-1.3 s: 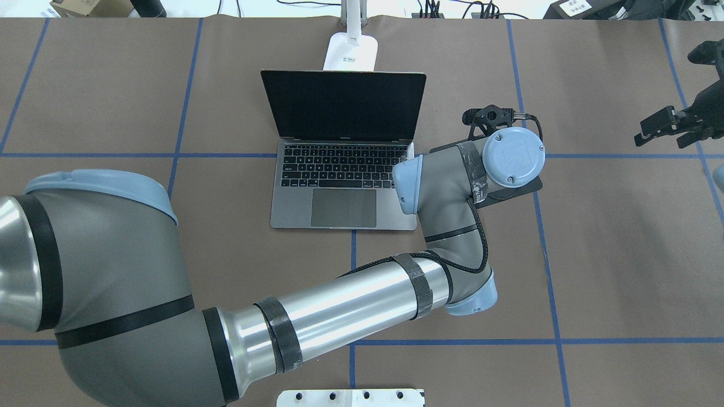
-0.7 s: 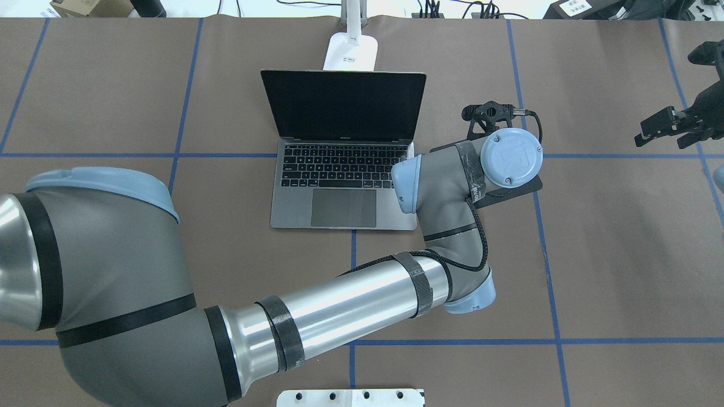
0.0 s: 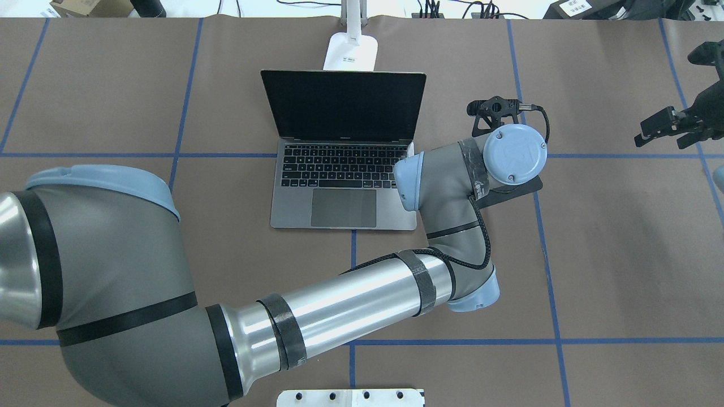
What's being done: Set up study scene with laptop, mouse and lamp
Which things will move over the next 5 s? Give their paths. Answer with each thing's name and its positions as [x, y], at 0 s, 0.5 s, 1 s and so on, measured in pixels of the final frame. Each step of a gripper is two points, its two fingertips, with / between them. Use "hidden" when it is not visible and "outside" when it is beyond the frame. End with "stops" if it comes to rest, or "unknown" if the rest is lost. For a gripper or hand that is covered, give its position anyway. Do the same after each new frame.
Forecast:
robot's left gripper: [459, 163]/[501, 163] [457, 156]/[501, 155] [346, 156]/[387, 159] [194, 141]/[232, 149] [56, 124]/[94, 134] [2, 122]/[41, 132] outside/[27, 133] outside/[18, 138] outside/[18, 141] outside/[21, 141] outside/[10, 139]
robot's right gripper: [638, 143]/[679, 144] [639, 142]/[679, 144] [637, 139]/[677, 140] [635, 133]/[676, 133] [643, 131]/[685, 131] [657, 146]/[700, 145] [666, 157]/[709, 156] [670, 164]/[713, 164] [668, 161]/[712, 162] [672, 162]/[716, 163] [683, 160]/outside

